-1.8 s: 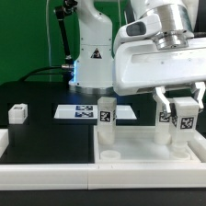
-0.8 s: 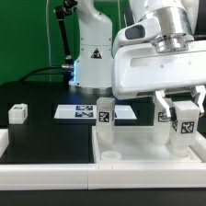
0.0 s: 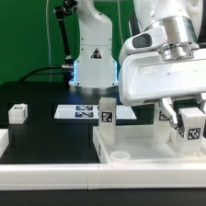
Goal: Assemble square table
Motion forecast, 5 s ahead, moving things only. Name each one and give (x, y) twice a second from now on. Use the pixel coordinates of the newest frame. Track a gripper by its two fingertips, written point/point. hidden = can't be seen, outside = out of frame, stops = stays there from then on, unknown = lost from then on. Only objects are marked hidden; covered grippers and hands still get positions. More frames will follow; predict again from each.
white table leg: (191, 133) (188, 132) (189, 132) (189, 132) (189, 132) (189, 132) (189, 132) (189, 132) (186, 132) (197, 134) (198, 134)
white square tabletop: (149, 147) (150, 147) (150, 147) (150, 147) (150, 147) (150, 147) (150, 147) (150, 147) (150, 147) (156, 147) (156, 147)
gripper: (182, 126)/(199, 123) (177, 128)/(204, 124) (172, 129)/outside (171, 129)/outside (176, 116)/outside (170, 119)/outside (165, 126)/(204, 121) (173, 126)/(198, 123) (178, 125)/(197, 124) (195, 127)/outside (198, 127)/outside

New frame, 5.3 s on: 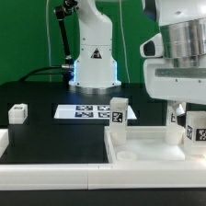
gripper: (187, 126)/outside (181, 128)/outside (183, 131)/outside (190, 130)/outside (194, 130)/(204, 133) (190, 128)/outside (181, 131)/outside (179, 135)/outside (190, 132)/outside (189, 131)/(204, 133) (190, 131)/(203, 134)

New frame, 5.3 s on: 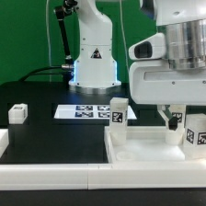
gripper: (178, 130)/outside (178, 131)/outside (186, 131)/outside (188, 130)/outside (189, 128)/(202, 132) (188, 127)/(201, 133) (179, 129)/outside (181, 131)/outside (191, 130)/outside (191, 127)/outside (192, 126)/(204, 131)

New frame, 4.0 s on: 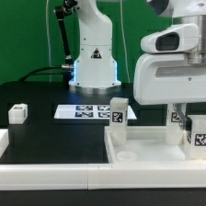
gripper: (191, 130)/outside (191, 127)/outside (192, 126)/(204, 131) (198, 126)/(200, 132) (198, 125)/(200, 134) (200, 117)/outside (197, 92)/(204, 97) (174, 91)/(186, 93) (142, 90)/(165, 89) (112, 96)/(145, 93) (41, 100)/(77, 98)

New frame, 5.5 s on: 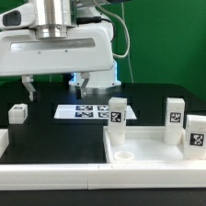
white table leg: (18, 114) (18, 114) (18, 114) (18, 114) (18, 114) (18, 114) (18, 114) (18, 114) (19, 114) (20, 110) (23, 100)
gripper: (38, 101)/(75, 99) outside/(25, 104) outside/(21, 105) outside/(23, 113) (1, 117)/(31, 113) (1, 112)/(30, 108) outside/(26, 111) (4, 116)/(31, 113) (12, 115)/(23, 114) (12, 115)/(23, 114) (15, 93)/(28, 91)

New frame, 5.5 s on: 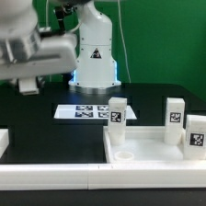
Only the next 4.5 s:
white table leg: (28, 84) (50, 88) (72, 84) (85, 75) (103, 83) (132, 99) (127, 109) (122, 118) (127, 128) (129, 130)
gripper: (22, 87)/(36, 85) (25, 83)/(41, 82) (70, 83)/(87, 83) (74, 69)/(93, 70) (83, 77)/(101, 79) (121, 89)/(141, 90) (109, 95)/(129, 96) (114, 110)/(133, 111) (116, 124)/(134, 125) (119, 128)/(137, 129)

